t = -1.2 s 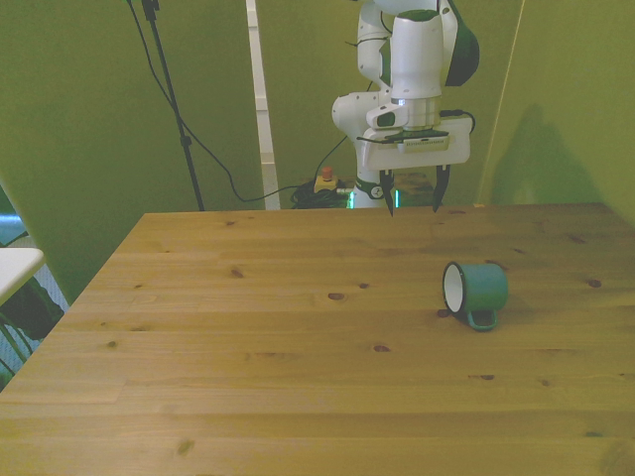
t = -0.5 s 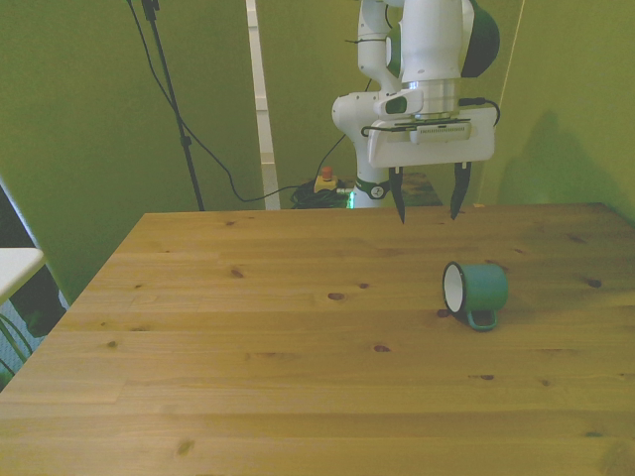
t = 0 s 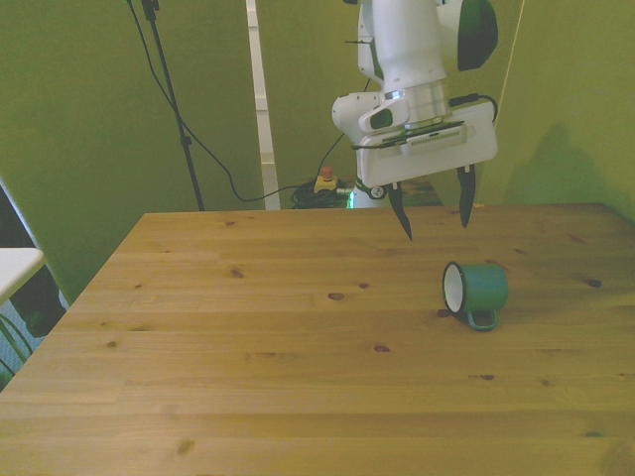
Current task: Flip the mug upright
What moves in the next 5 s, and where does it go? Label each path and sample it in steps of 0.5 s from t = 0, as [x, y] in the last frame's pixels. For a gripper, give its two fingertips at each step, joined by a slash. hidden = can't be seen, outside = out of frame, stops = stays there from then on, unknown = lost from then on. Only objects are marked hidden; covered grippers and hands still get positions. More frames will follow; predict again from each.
green enamel mug: [476, 292] [476, 292] [476, 292] [476, 292] [476, 292] [477, 292] [483, 293] [486, 293] [464, 275] [417, 238] [345, 256]
gripper: [412, 232]/[462, 223] [412, 262]/[457, 240] [433, 281]/[468, 246] [454, 291]/[484, 253] [475, 290]/[503, 251] [484, 287]/[510, 252] [490, 281]/[505, 261] [497, 272]/[500, 268] [485, 253]/[486, 253] [431, 224]/[431, 224] [366, 255]/[366, 255]

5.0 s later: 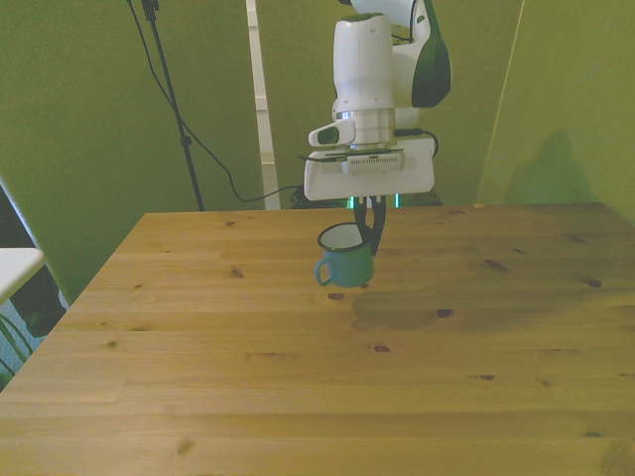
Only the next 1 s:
green enamel mug: [345, 256] [325, 282] [324, 292]
gripper: [366, 255]/[366, 255] [347, 284]/[347, 284] [350, 289]/[350, 289]

